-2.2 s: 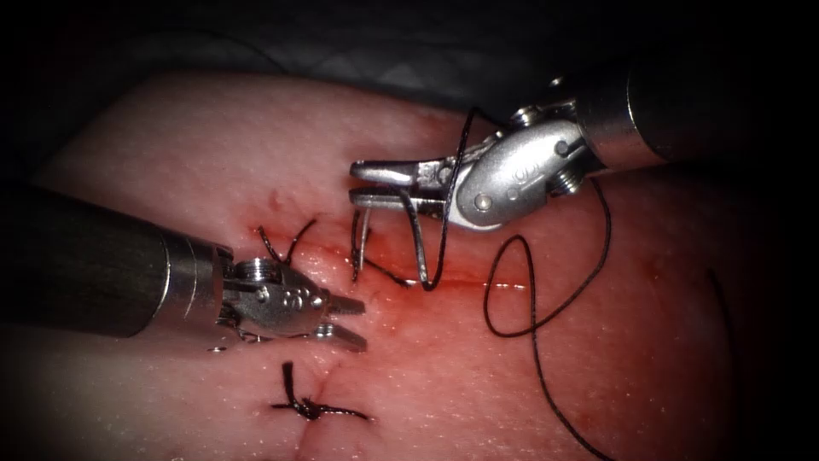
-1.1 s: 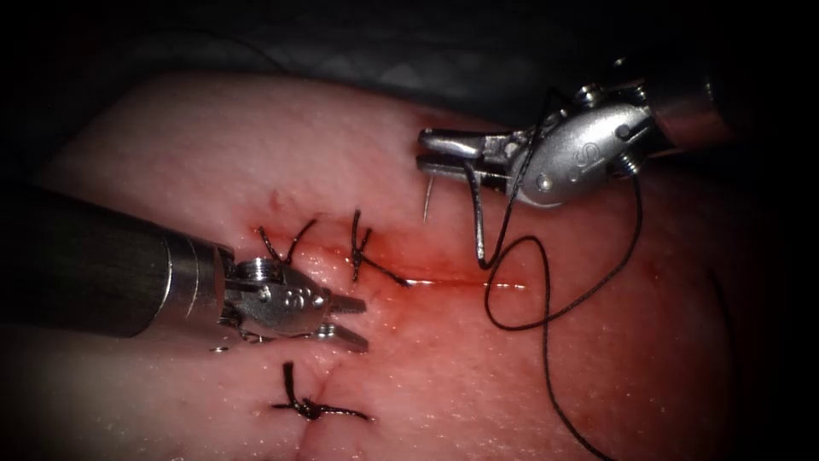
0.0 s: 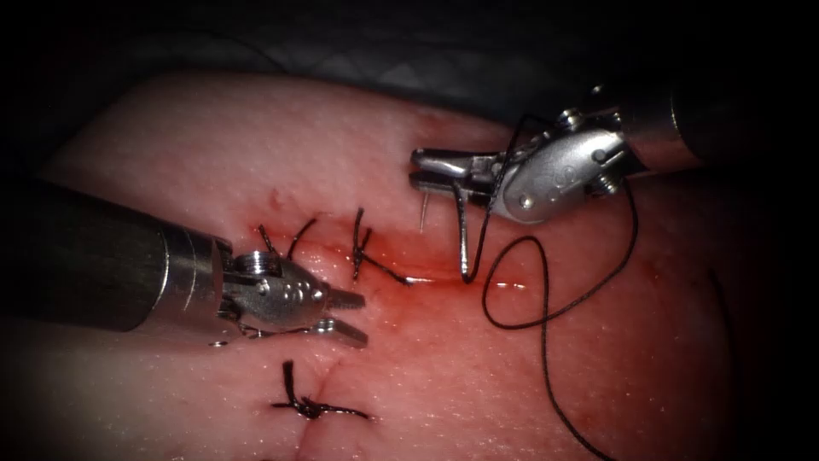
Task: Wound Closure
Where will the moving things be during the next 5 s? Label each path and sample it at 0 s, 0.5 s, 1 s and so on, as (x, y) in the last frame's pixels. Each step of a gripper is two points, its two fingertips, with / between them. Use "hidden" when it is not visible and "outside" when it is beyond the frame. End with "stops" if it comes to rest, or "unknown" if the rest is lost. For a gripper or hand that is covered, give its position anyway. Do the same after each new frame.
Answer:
curved suture needle: (448, 219) (441, 232) (429, 246) (417, 264) (409, 276) (405, 280) (403, 273) (404, 265) (405, 256) (405, 251) (399, 252)
black suture thread: (544, 279) (538, 286) (531, 292) (521, 299) (511, 309) (504, 316) (503, 315) (508, 310) (512, 306) stops
left gripper: (363, 301)/(367, 343) (379, 289)/(382, 321) (398, 303)/(399, 312) (404, 311)/(404, 320) (397, 314)/(397, 323) (393, 316)/(391, 325) (391, 315)/(390, 324) (393, 313)/(392, 322) (395, 310)/(394, 320) stops
right gripper: (412, 158)/(409, 181) (410, 173)/(406, 195) (402, 187)/(397, 210) (390, 203)/(383, 227) (387, 218)/(378, 243) (390, 229)/(381, 251) (398, 231)/(389, 257) (407, 227)/(400, 268) (417, 223)/(410, 279) (417, 208)/(410, 275) (398, 202)/(392, 254)

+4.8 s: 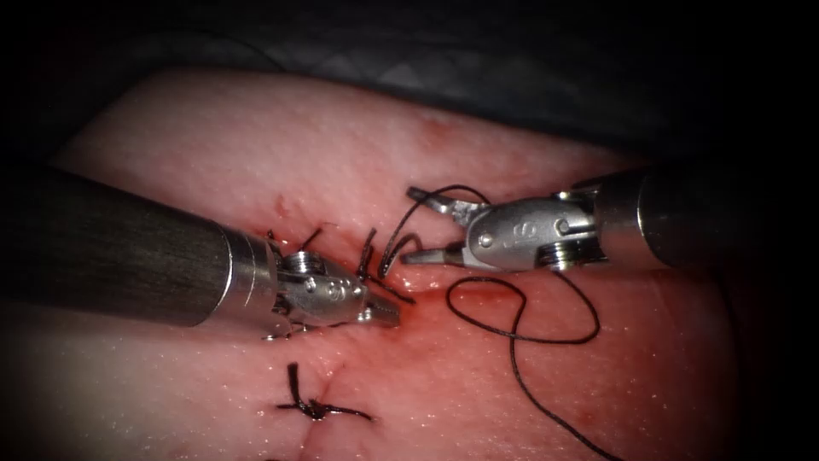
curved suture needle: (403, 251) (393, 254) (398, 237) (401, 230) (411, 223) (433, 213) (443, 200) (434, 205) (422, 214) (415, 269) (416, 279)
black suture thread: (516, 303) (518, 305) (523, 300) (527, 297) (529, 297) (530, 294) (527, 286) (523, 284) (520, 284) (516, 294) (519, 294)
left gripper: (399, 312)/(398, 323) (401, 312)/(400, 324) (410, 311)/(410, 323) (409, 299)/(422, 319) (405, 298)/(425, 323) (399, 300)/(422, 329) (396, 303)/(419, 332) (399, 309)/(417, 335) (404, 316)/(415, 338) stops
right gripper: (408, 191)/(401, 259) (383, 219)/(380, 247) (385, 205)/(383, 227) (391, 197)/(388, 220) (395, 188)/(392, 211) (403, 180)/(399, 204) (416, 170)/(411, 187) (406, 173)/(401, 188) (390, 179)/(386, 193) (373, 213)/(367, 227) (377, 222)/(371, 236)

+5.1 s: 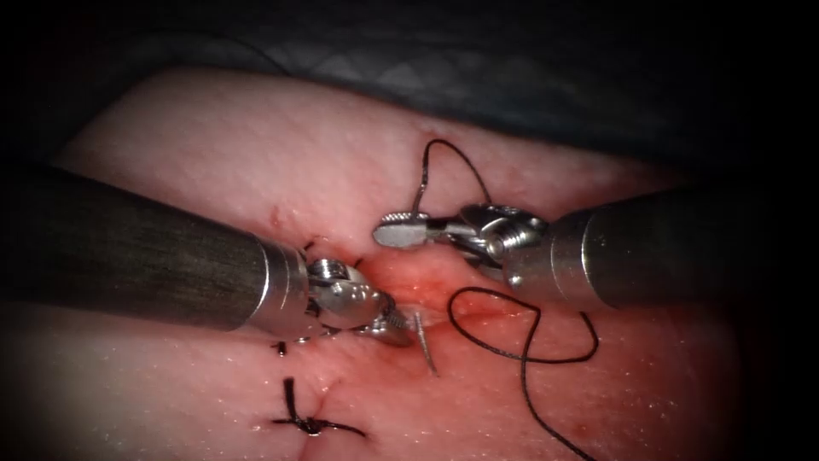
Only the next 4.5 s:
curved suture needle: (417, 278) (422, 269) (426, 270) (429, 282) (426, 300) (427, 311) (424, 300) (427, 296) (430, 291) (433, 288)
black suture thread: (520, 293) (520, 293) (522, 292) (523, 298) (521, 308) (522, 310) (520, 303) (523, 300) (526, 297) (529, 295)
left gripper: (404, 321)/(411, 342) (404, 307)/(409, 338) (406, 311)/(411, 340) (405, 321)/(410, 344) (402, 326)/(408, 348) (403, 322)/(408, 347) (406, 307)/(407, 342) (427, 309)/(424, 355) (448, 310)/(442, 368) (465, 311)/(456, 378)
right gripper: (379, 222)/(372, 236) (395, 177)/(389, 216) (404, 176)/(400, 196) (401, 197)/(400, 203) (393, 230)/(391, 236) (415, 244)/(410, 256) (457, 220)/(444, 246) (468, 215)/(457, 241) (479, 210)/(471, 237) (488, 206)/(481, 233)

